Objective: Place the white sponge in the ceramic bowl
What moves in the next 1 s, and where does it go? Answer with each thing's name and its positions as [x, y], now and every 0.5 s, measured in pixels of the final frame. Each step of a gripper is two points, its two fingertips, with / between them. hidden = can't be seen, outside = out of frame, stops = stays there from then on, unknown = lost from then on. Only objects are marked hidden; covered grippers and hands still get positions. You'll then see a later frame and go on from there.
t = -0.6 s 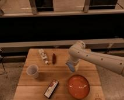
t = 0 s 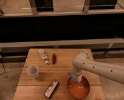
white sponge: [77, 81] [80, 86] [81, 86]
robot's right gripper: [74, 83]/[72, 80] [80, 91]/[71, 81] [82, 92]/[71, 79]

